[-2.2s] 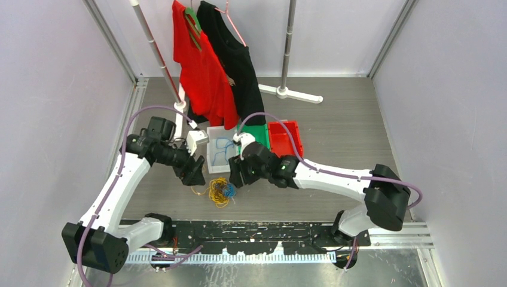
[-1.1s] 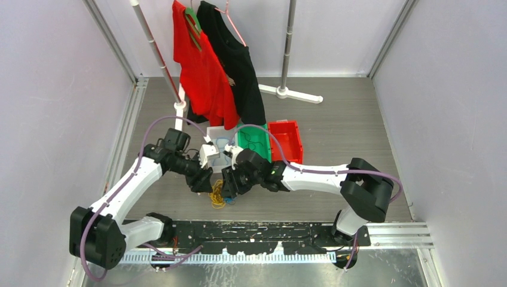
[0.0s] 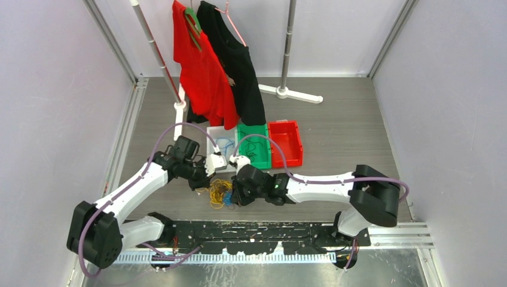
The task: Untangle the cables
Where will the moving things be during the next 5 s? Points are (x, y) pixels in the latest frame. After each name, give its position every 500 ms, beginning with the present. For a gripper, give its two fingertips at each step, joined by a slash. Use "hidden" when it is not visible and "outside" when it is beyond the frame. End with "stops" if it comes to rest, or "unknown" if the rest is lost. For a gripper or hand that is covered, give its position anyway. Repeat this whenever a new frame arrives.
long yellow cable: (219, 193) (217, 194) (213, 194) (204, 194) (195, 192) (198, 189) stops
short yellow cable: (223, 189) (222, 190) (219, 191) (212, 190) (207, 187) (220, 181) (224, 182) (222, 182) (222, 182) (216, 180) (211, 179)
long brown cable: (222, 189) (223, 188) (225, 186) (225, 185) (227, 181) (232, 181) (225, 180) (219, 178) (219, 177) (212, 169) (206, 160)
short brown cable: hidden hidden (223, 187) (217, 186) (212, 186) (217, 189) (221, 191) (219, 190) (219, 190) (217, 185) (214, 184)
long blue cable: (228, 198) (237, 192) (248, 187) (249, 187) (239, 186) (236, 184) (241, 185) (238, 186) (237, 186) (231, 185) (227, 185)
short blue cable: (228, 198) (235, 192) (241, 187) (239, 186) (235, 186) (234, 185) (240, 185) (237, 187) (236, 187) (231, 187) (227, 187)
robot's left gripper: (209, 185)/(209, 185) (198, 186)/(198, 186) (182, 187)/(182, 188) (173, 186)/(173, 187) (169, 181)/(169, 182) (175, 164)/(176, 187) (191, 141)/(199, 164) (202, 154)/(209, 174) (211, 156)/(213, 162) (209, 147)/(209, 147) (206, 150)/(206, 150)
robot's right gripper: (232, 199)/(232, 199) (245, 196)/(245, 196) (261, 185)/(262, 185) (272, 183)/(272, 183) (287, 164)/(287, 164) (274, 161)/(274, 161) (233, 146)/(233, 146) (209, 149)/(209, 149) (205, 145)/(205, 145) (218, 158)/(228, 154) (216, 163)/(227, 157)

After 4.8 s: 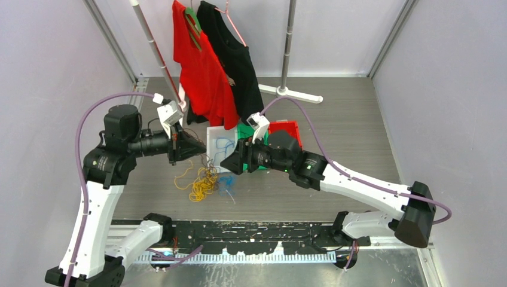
long brown cable: (206, 160) (205, 161) (203, 159) (197, 144) (194, 106) (170, 99) (205, 120) (238, 126) (248, 127) (253, 127) (256, 129)
short brown cable: (214, 182) (215, 188) (215, 189) hidden hidden hidden (224, 193) stops
long blue cable: (227, 183) (227, 186) (224, 186) (222, 196) (220, 202) (220, 200) stops
short blue cable: (227, 186) (227, 189) (225, 189) (225, 196) stops
robot's left gripper: (206, 147)/(206, 148) (206, 150)/(206, 151) (206, 147)/(206, 148) (200, 125)/(200, 126) (179, 87)/(179, 88) (174, 75)/(174, 76) (204, 100)/(204, 100) (239, 110)/(239, 110) (253, 114)/(254, 114) (264, 114)/(264, 115) (270, 113)/(270, 113)
robot's right gripper: (221, 163)/(232, 158) (208, 163)/(219, 157) (196, 165)/(207, 159) (195, 181)/(206, 175) (207, 190)/(217, 185) (212, 188)/(225, 181) (225, 163)/(243, 154) (269, 152)/(287, 151) (287, 148)/(304, 150) (292, 150)/(308, 152) (293, 151)/(309, 154)

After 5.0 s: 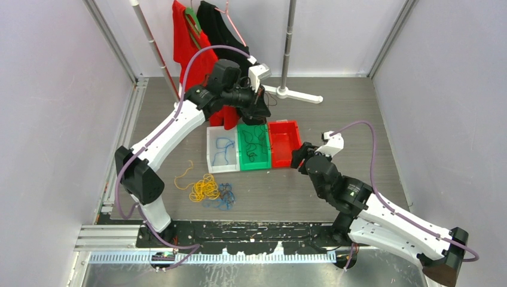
long brown cable: (256, 129) (255, 136) (254, 144) (254, 146) (253, 146) stops
robot's left gripper: (270, 113)/(270, 113) (259, 123)/(260, 123) (258, 140)/(259, 140) (251, 142)/(259, 155) (241, 141)/(247, 157) (209, 139)/(215, 158) (199, 139)/(208, 154) (188, 139)/(200, 153) (185, 144)/(197, 159) (186, 159)/(196, 171) (185, 170)/(193, 184)
robot's right gripper: (294, 151)/(309, 154) (294, 153)/(309, 156) (292, 154)/(307, 157) (290, 150)/(304, 153) (269, 146)/(286, 148) (262, 145)/(269, 145) (253, 138)/(253, 138) (243, 143)/(253, 141) (239, 139)/(257, 134) (229, 206)/(239, 197) (228, 206)/(230, 205)

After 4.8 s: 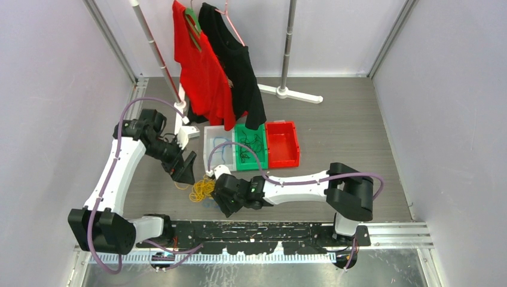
short brown cable: hidden hidden (224, 186) (223, 183) (222, 182) (223, 182) (223, 181) (224, 183) (225, 184) (225, 180) (223, 175)
long blue cable: (220, 198) (223, 194) (225, 190) (222, 186) (221, 184) (221, 183) (219, 181) (217, 181) (218, 179) (217, 169) (213, 159)
short blue cable: hidden hidden (226, 192) (223, 189) (222, 187) (221, 186) (221, 185) (219, 186) (219, 184) (220, 178) (218, 173)
robot's left gripper: (185, 168)/(195, 182) (185, 171)/(193, 185) (189, 173)/(194, 188) (197, 164)/(200, 182) (208, 171)/(210, 183) (208, 166)/(210, 168) (210, 167)/(213, 176) (213, 169)/(213, 172) (212, 162)/(215, 170) (215, 164)/(215, 165) (215, 151)/(216, 151)
robot's right gripper: (223, 209)/(232, 201) (229, 204)/(229, 204) (227, 187)/(227, 187) (223, 179)/(223, 179) (218, 174)/(218, 174) (218, 173)/(218, 173) (212, 167)/(212, 167) (206, 164)/(207, 164) (205, 164)/(205, 164) (212, 164)/(219, 161) (223, 165)/(233, 154)

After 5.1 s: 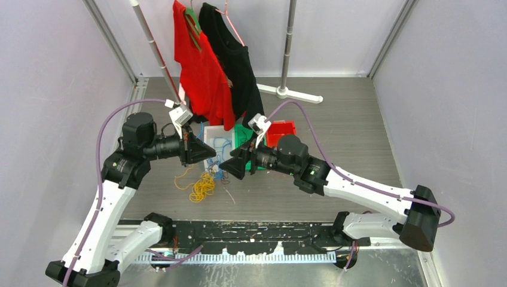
short yellow cable: (210, 179) (211, 183) (213, 182) (217, 186) stops
short brown cable: (223, 176) (228, 177) (233, 179) hidden (239, 182) stops
long blue cable: (212, 159) (214, 149) (208, 141) (200, 103) (209, 112) (221, 117) (222, 126) (221, 141) (221, 146) stops
short blue cable: (218, 174) (223, 174) (226, 177) (229, 191) stops
robot's left gripper: (216, 151)/(216, 151) (218, 150)/(218, 151) (212, 131)/(212, 131) (192, 93)/(192, 94) (177, 88)/(178, 89) (218, 120)/(219, 120) (217, 127)/(217, 128) (213, 133)/(214, 133) (218, 141)/(227, 151) (213, 132)/(222, 145) (199, 173)/(203, 184)
robot's right gripper: (220, 164)/(230, 153) (204, 162)/(212, 153) (215, 177)/(223, 170) (220, 186)/(228, 180) (226, 188)/(237, 181) (259, 152)/(279, 149) (274, 151)/(296, 151) (276, 152)/(297, 152) (276, 153)/(297, 153) (267, 157)/(287, 155) (241, 173)/(257, 168)

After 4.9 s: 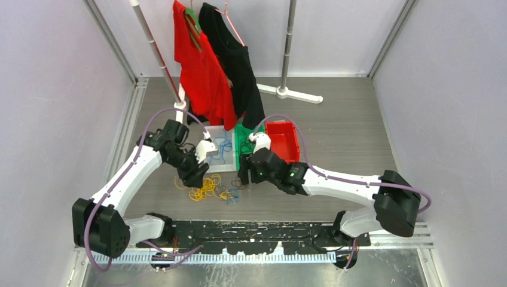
long yellow cable: (201, 186) (201, 186) (201, 188) (198, 190) (194, 192) (191, 193) (184, 193) (181, 192) (182, 190) stops
short yellow cable: (220, 189) (220, 189) (220, 191) (223, 191) (223, 188) (230, 184) (235, 179) (263, 171) (338, 182) (298, 194) (263, 196)
short brown cable: (239, 182) hidden hidden hidden hidden (243, 179) (255, 173) (290, 166) (334, 182) (285, 204) (253, 209)
short blue cable: (230, 194) (230, 194) (226, 198) (227, 197) (228, 189) (243, 180) (257, 168) (296, 154) (329, 150) (280, 158) (239, 156)
robot's left gripper: (198, 176)/(202, 186) (198, 185)/(201, 196) (193, 191)/(194, 196) (186, 191)/(186, 192) (182, 194)/(182, 195) (178, 192)/(178, 193) (174, 197)/(174, 197) (169, 192)/(168, 193) (171, 184)/(170, 192) (182, 156)/(180, 183) (203, 143)/(208, 167)
robot's right gripper: (239, 174)/(255, 168) (233, 188)/(245, 183) (230, 198)/(234, 196) (238, 191)/(238, 191) (234, 177)/(235, 177) (258, 168)/(259, 167) (269, 161)/(269, 160) (309, 140)/(310, 140) (344, 128)/(345, 128) (276, 134)/(277, 134) (227, 129)/(227, 129)

